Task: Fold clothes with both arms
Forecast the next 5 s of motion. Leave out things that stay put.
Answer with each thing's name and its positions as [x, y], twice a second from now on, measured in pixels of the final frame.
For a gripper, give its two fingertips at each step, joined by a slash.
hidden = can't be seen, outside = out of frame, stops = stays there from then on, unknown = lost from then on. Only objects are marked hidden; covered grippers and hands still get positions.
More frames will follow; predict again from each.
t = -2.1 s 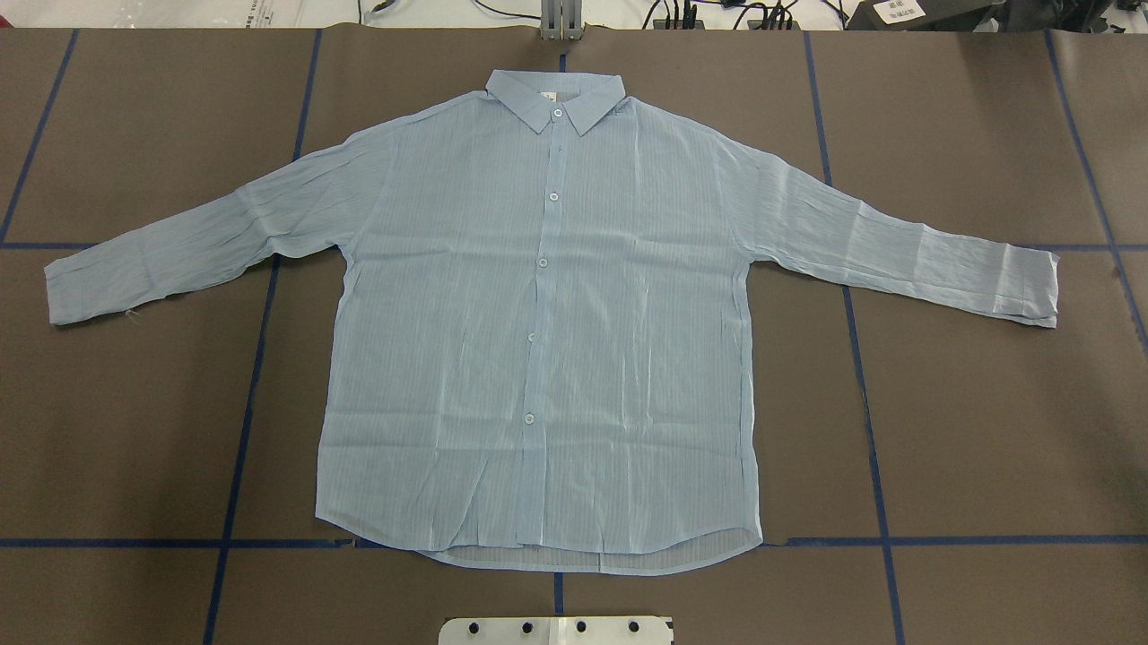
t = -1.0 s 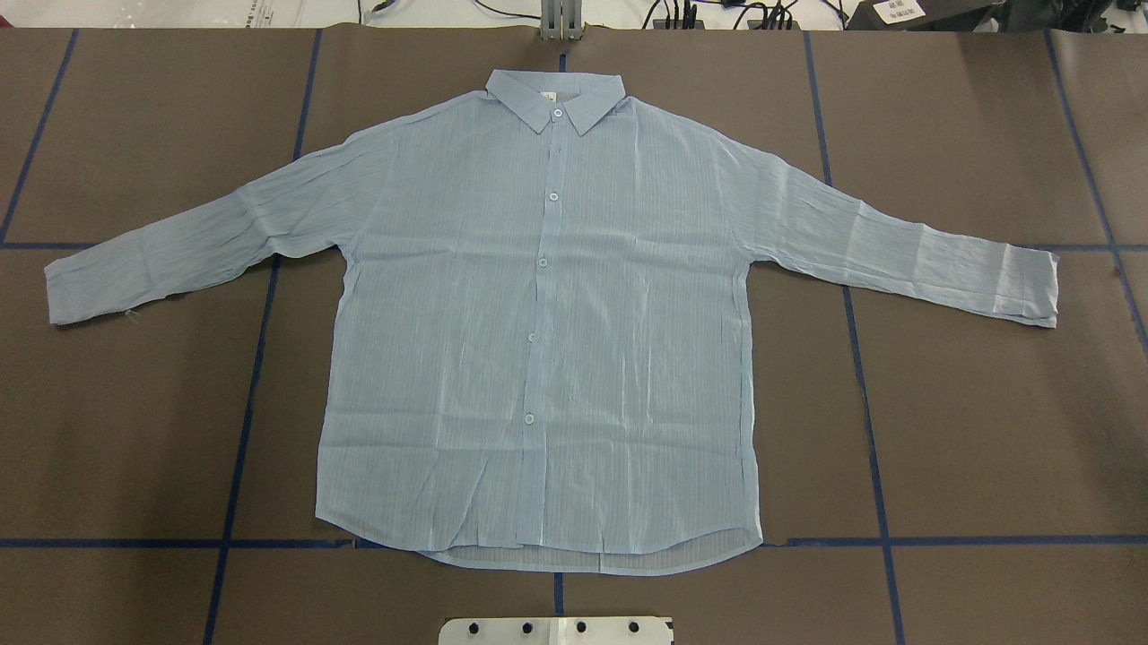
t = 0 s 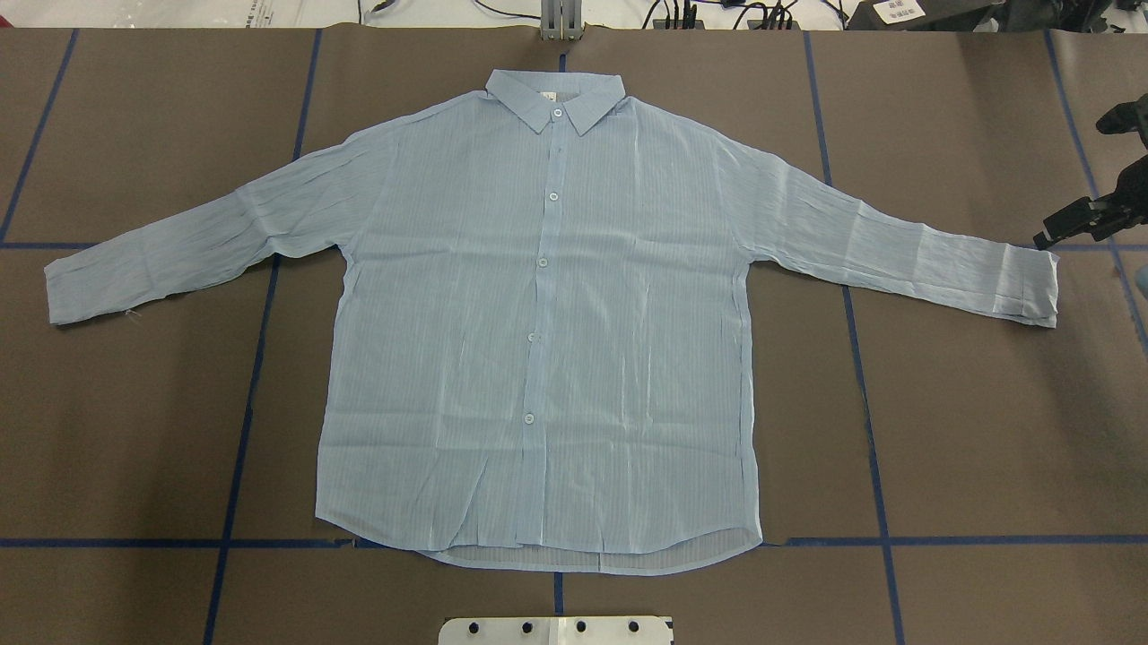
light blue shirt: [547, 317] [547, 317] [547, 317] [547, 317] [547, 317] [546, 317] [542, 317] [529, 317] [516, 317] [510, 319] [507, 319]
robot's right gripper: [1041, 244]/[1093, 235] [1032, 253]/[1082, 245] [1035, 261]/[1085, 255] [1040, 268]/[1082, 264] [1049, 264]/[1051, 264] [1037, 256]/[1037, 256] [1008, 229]/[1008, 229] [858, 200]/[858, 200] [669, 189]/[669, 189] [525, 157]/[525, 157] [478, 141]/[478, 141]

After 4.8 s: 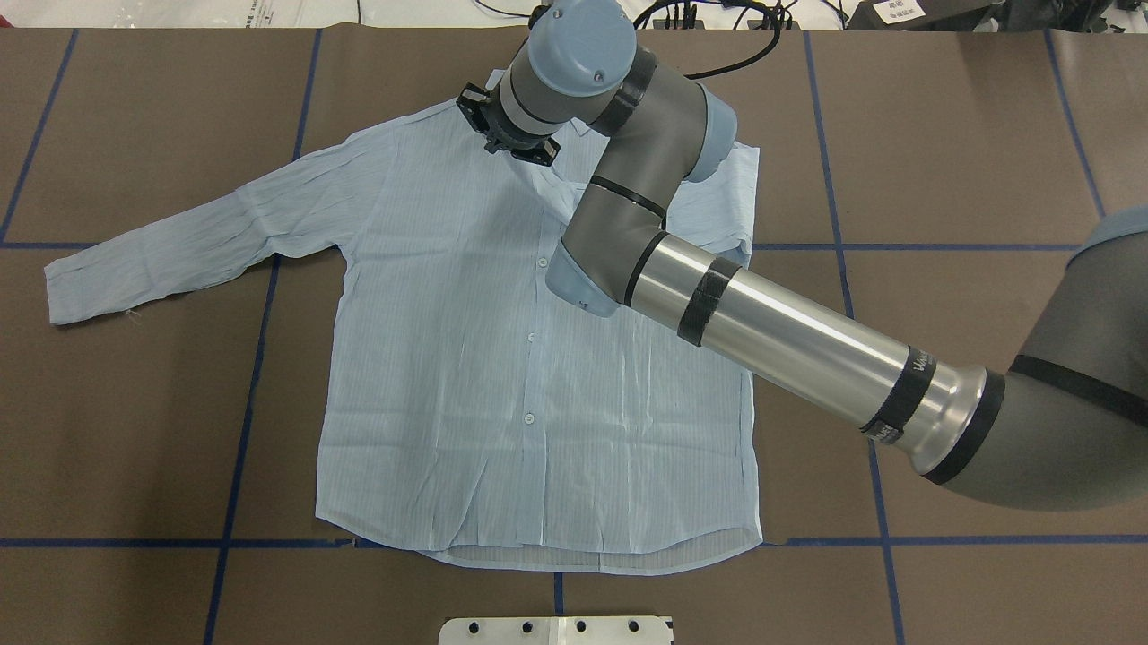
robot's left gripper: outside outside outside outside outside outside/[45, 269] [3, 301]/[60, 288] [27, 315]/[82, 305] [40, 324]/[94, 316] [50, 328]/[92, 320] [72, 325]/[75, 324]
robot's right gripper: [491, 145]/[492, 145] [457, 135]/[458, 135] [436, 134]/[438, 135] [391, 134]/[433, 167] [417, 131]/[472, 180] [548, 138]/[601, 177] [593, 138]/[647, 174] [602, 143]/[657, 179] stops

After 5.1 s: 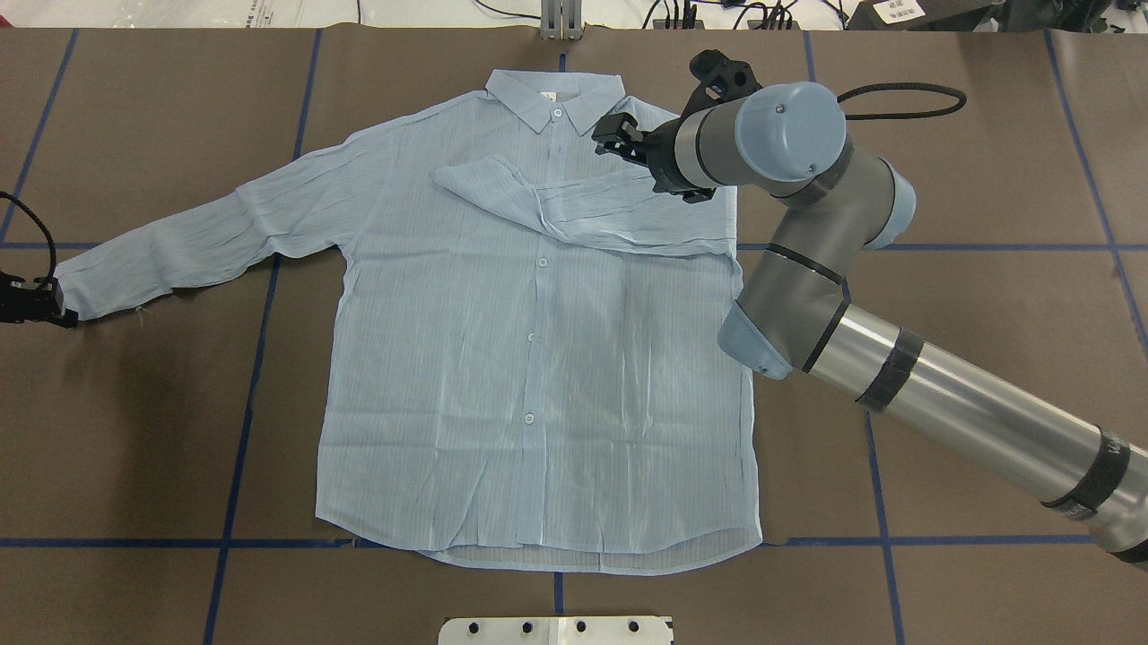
light blue shirt: [506, 319] [519, 321] [536, 325] [545, 330] stops
robot's left gripper: [75, 321]/[77, 321] [155, 246]/[155, 246] [449, 195]/[449, 195] [648, 204]/[649, 203] [661, 235]/[712, 200] [579, 263]/[638, 222] [479, 290]/[538, 257] [443, 291]/[506, 262] [432, 288]/[495, 260] [423, 283]/[486, 256] [421, 284]/[483, 257]
robot's right gripper: [601, 148]/[654, 183] [623, 147]/[677, 179] [713, 143]/[767, 167] [773, 152]/[827, 172] [777, 163]/[830, 183] [730, 257]/[784, 280] [702, 387]/[766, 414] [694, 463]/[757, 499] [699, 496]/[762, 533] [724, 519]/[788, 555] [727, 535]/[787, 568]

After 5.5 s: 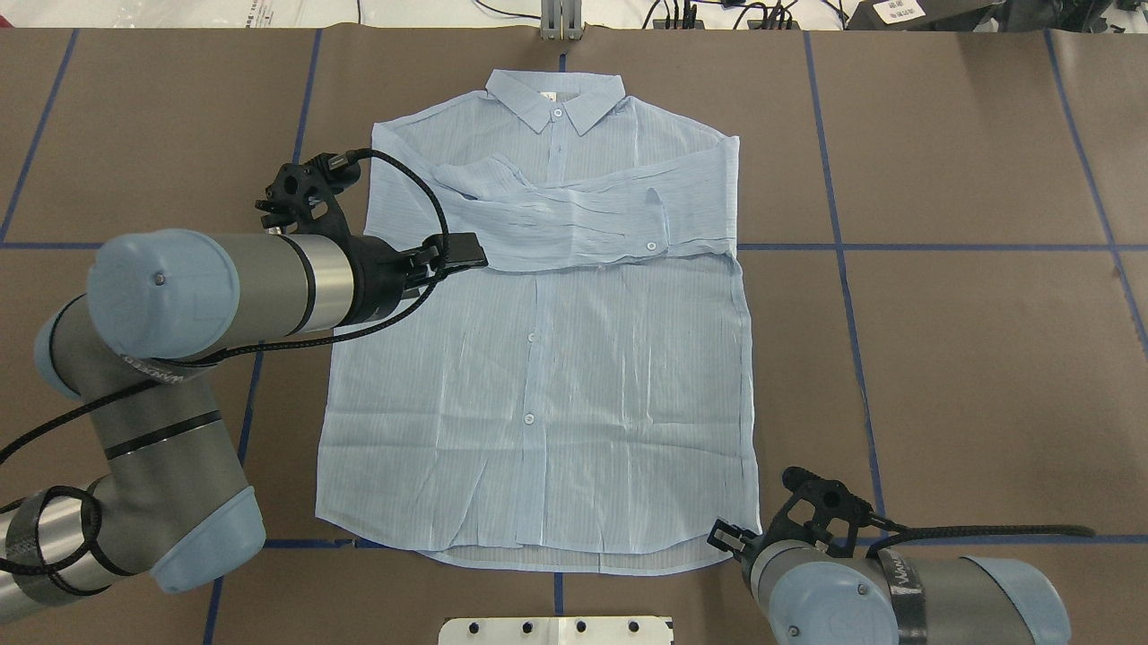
robot's left gripper: [420, 285]/[482, 258] [420, 285]/[482, 258] [420, 286]/[482, 258] [420, 286]/[482, 259] [409, 317]/[472, 291] [329, 428]/[394, 407] [317, 503]/[383, 478] [311, 509]/[373, 486] [309, 507]/[364, 487] [311, 507]/[360, 489] [315, 512]/[358, 497]
robot's right gripper: [731, 533]/[785, 563] [732, 526]/[781, 552] [734, 525]/[776, 548] [751, 532]/[755, 534] [743, 526]/[743, 526] [733, 524]/[734, 525] [734, 514]/[734, 514] stops

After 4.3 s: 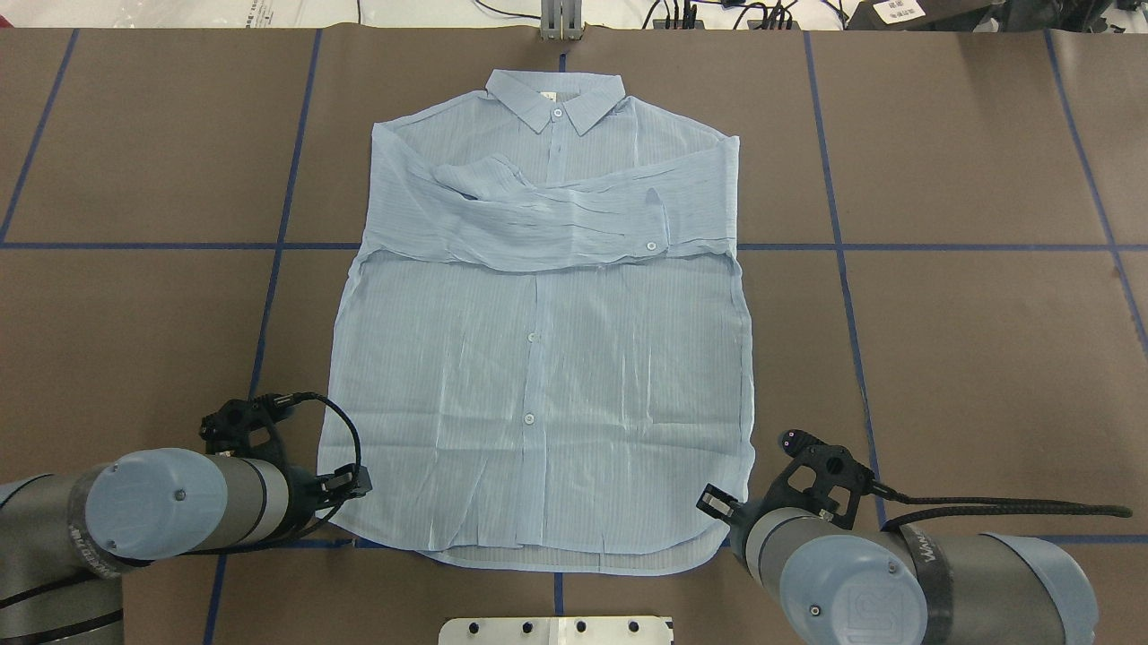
light blue shirt: [545, 331] [545, 331] [545, 331] [545, 331] [552, 334] [558, 350] [563, 369] [560, 365] [551, 314] [545, 258] [542, 248]
robot's left gripper: [308, 508]/[362, 488] [314, 508]/[359, 492] [314, 514]/[356, 499] [331, 508]/[342, 504] [353, 506]/[353, 506] [375, 566]/[375, 566] [368, 565]/[368, 564] [367, 506]/[367, 506] [336, 361]/[336, 361] [317, 253]/[318, 253] [332, 214]/[332, 214]
robot's right gripper: [736, 511]/[736, 511] [736, 511]/[736, 511] [736, 510]/[736, 510] [736, 508]/[737, 508] [740, 502]/[740, 502] [773, 533]/[773, 533] [797, 563]/[798, 563] [778, 527]/[779, 527] [729, 382]/[729, 382] [748, 247]/[749, 248] [729, 169]/[729, 169]

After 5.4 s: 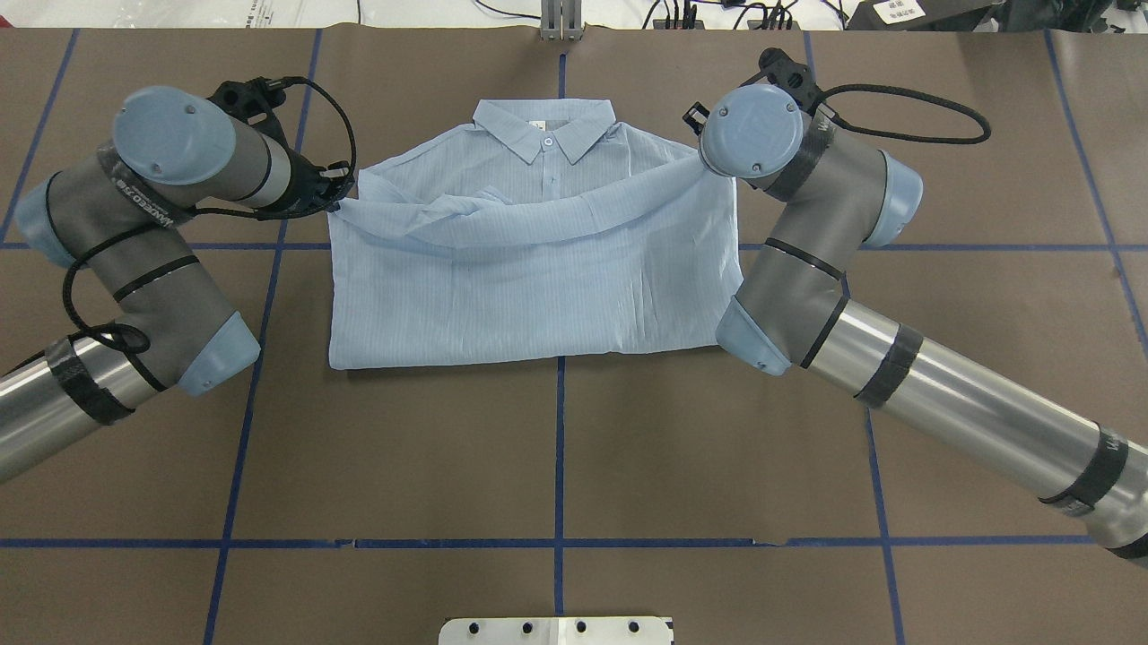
light blue shirt: [540, 242] [542, 237] [545, 233] [546, 232] [547, 231] [547, 231] [547, 231] [547, 231] [547, 232] [561, 256] [578, 285]
robot's left gripper: [336, 205]/[336, 204] [353, 196]/[353, 196] [352, 185]/[352, 185] [344, 186]/[356, 183] [331, 176]/[356, 167] [325, 171]/[353, 161] stops
robot's right gripper: [720, 150]/[720, 151] [725, 146]/[725, 146] [740, 135]/[740, 135] [732, 137]/[733, 137] [708, 131]/[737, 159] [720, 228]/[767, 267] [724, 279]/[774, 316] [733, 291]/[770, 319] [744, 307]/[745, 308] [755, 327]/[755, 327] [782, 499]/[783, 499]

